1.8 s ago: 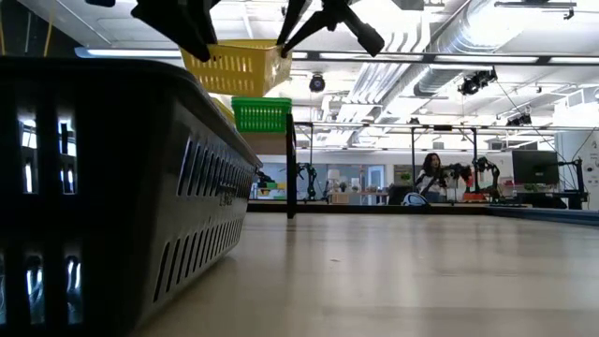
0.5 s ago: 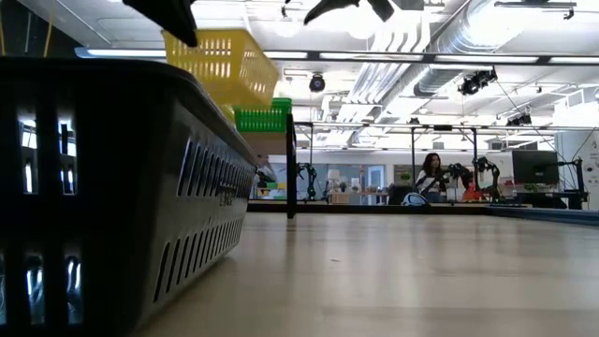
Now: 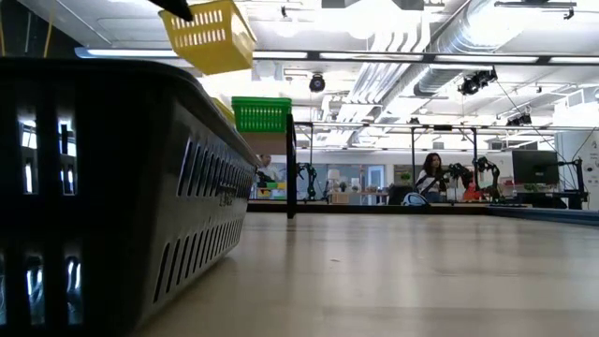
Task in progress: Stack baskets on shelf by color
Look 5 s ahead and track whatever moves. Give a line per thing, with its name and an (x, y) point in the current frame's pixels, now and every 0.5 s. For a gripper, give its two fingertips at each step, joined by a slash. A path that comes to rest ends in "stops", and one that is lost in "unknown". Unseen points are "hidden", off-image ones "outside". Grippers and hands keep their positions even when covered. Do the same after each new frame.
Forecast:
yellow plastic basket: (209, 36) (199, 60) (199, 76) (199, 92) (198, 107) (198, 112) stops
robot's left gripper: (191, 9)/(191, 9) (183, 37)/(183, 37) (185, 64)/(185, 64) (188, 78)/(188, 78) (191, 80)/(188, 80) (187, 63)/(184, 62) (189, 31)/(184, 21) outside (122, 21)/outside (81, 20)/outside (67, 8)/outside
robot's right gripper: outside outside outside/(335, 4) (329, 3)/(336, 13) outside/(338, 9) outside/(333, 1) outside outside outside/(288, 17) (255, 52)/(284, 79) (245, 107)/(280, 134)

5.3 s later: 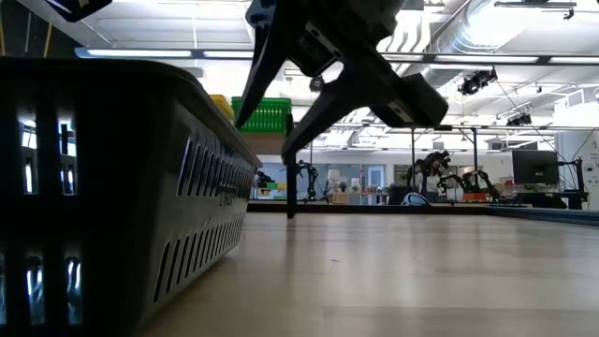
black plastic basket: (114, 190) (114, 190) (118, 189) (105, 154) (96, 96) (94, 80) (92, 84) (91, 90) (87, 88) (81, 73) (81, 78)
robot's left gripper: outside outside outside outside outside outside (63, 36)/(4, 16) (46, 69)/outside outside (9, 85)/outside outside
robot's right gripper: (245, 129)/(283, 156) (235, 158)/(275, 184) (251, 203)/(269, 214) (220, 168)/(221, 169) (200, 120)/(200, 120) (196, 112)/(196, 112) (198, 115)/(198, 115) (165, 95)/(165, 95) (145, 76)/(145, 76) (125, 48)/(125, 48) (133, 51)/(136, 55)

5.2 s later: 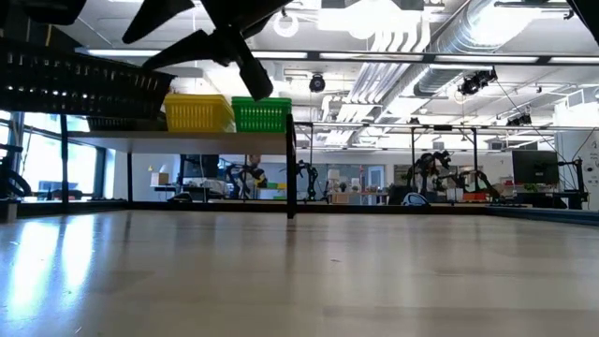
black plastic basket: (81, 81) (96, 51) (110, 42) (119, 25) (121, 15) (134, 27) (144, 45) (145, 65) (139, 73) (134, 87) (133, 93)
robot's left gripper: outside outside (56, 36)/(56, 36) (93, 30)/(93, 30) (106, 14)/(106, 14) (116, 29)/(116, 29) (126, 41)/(126, 41) (127, 64)/(127, 64) (119, 70)/(119, 70) (114, 81)/(114, 81) (119, 87)/(119, 87)
robot's right gripper: (129, 42)/(142, 63) outside/(144, 37) outside outside outside outside outside stops

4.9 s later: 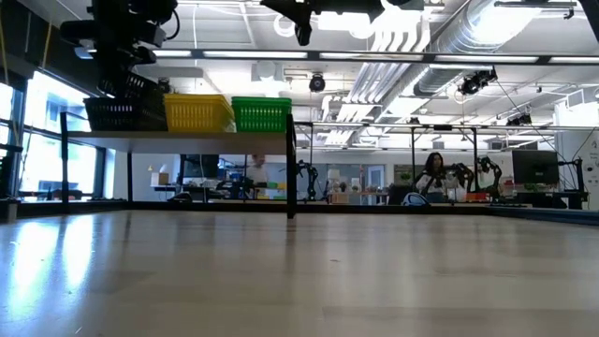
black plastic basket: (133, 93) (132, 93) (130, 96) (128, 101) (128, 101) (128, 101) (128, 105) (128, 109) stops
robot's left gripper: (118, 87)/(118, 87) (121, 87)/(121, 87) (125, 88)/(120, 87) (123, 74)/(119, 73) (128, 61)/(125, 61) (133, 72)/(131, 72) (129, 85)/(127, 86) (158, 53)/(159, 50) (169, 27)/(168, 21) (153, 34)/(149, 25) (133, 26)/(124, 15)

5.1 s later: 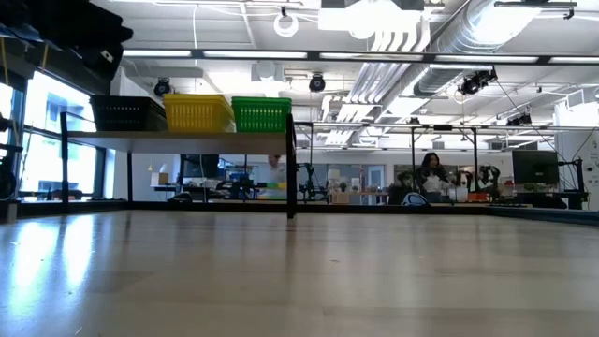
robot's left gripper: (129, 21)/(120, 10) (136, 30)/(127, 20) (150, 64)/(144, 55) (155, 72)/(151, 63) stops
robot's right gripper: outside outside outside outside (467, 24)/(459, 45) (470, 67)/(460, 89) (485, 72)/(473, 92) (480, 98)/(472, 114) (489, 107)/(481, 125) stops

